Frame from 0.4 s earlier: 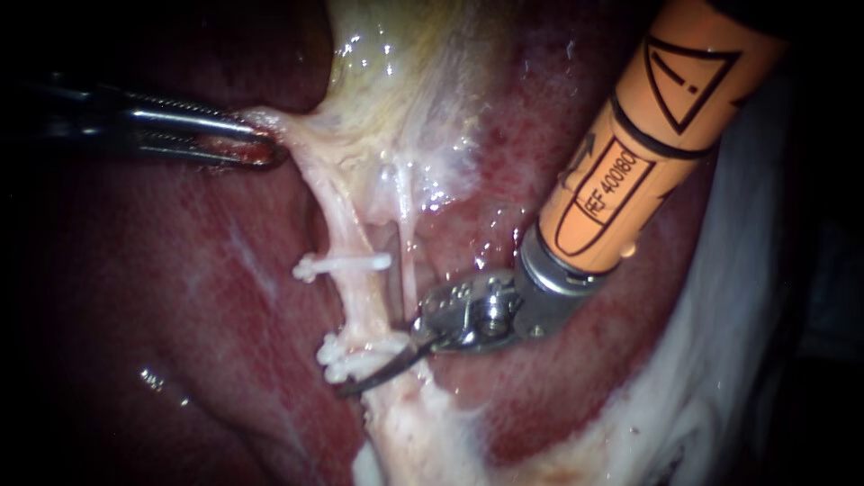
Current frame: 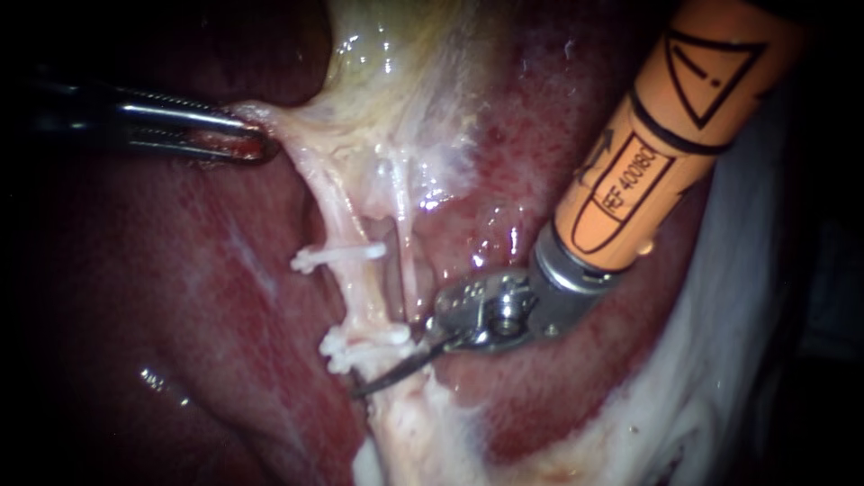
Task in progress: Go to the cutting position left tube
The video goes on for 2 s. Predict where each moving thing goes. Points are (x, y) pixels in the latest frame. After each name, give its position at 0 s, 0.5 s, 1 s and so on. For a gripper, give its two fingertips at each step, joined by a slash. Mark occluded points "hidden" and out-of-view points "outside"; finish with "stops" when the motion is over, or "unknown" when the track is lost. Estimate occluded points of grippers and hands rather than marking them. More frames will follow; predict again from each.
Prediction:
pale duct with white clips: (352, 262) (347, 257) (341, 258) (336, 260) (333, 261)
right gripper: (352, 396)/(367, 333) (360, 374)/(373, 312) (348, 354)/(359, 295) (316, 347)/(309, 288) (280, 343)/(269, 285)

